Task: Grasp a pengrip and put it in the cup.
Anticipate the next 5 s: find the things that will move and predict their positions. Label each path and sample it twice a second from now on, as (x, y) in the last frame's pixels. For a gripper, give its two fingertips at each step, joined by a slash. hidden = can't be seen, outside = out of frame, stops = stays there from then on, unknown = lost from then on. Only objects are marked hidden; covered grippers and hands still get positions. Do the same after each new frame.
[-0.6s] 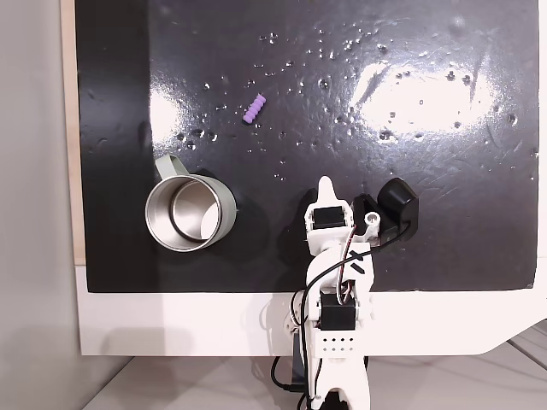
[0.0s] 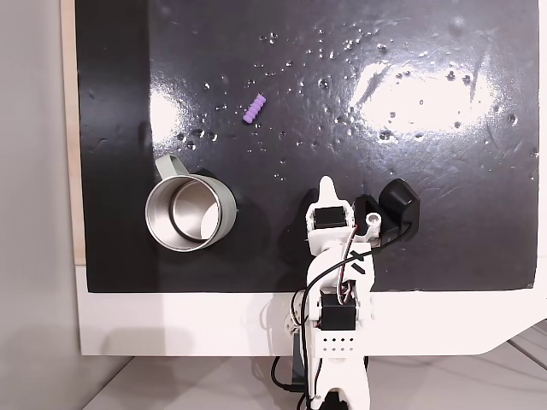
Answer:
gripper: (332, 179)/(332, 179) (343, 171)/(343, 171) (328, 129)/(327, 125) (295, 107)/(281, 81) (271, 111)/(254, 88) (260, 117)/(243, 96) (254, 118)/(253, 117) (256, 126)/(255, 125) (233, 146)/(232, 145) (174, 196)/(173, 196) (170, 217)/(169, 216)

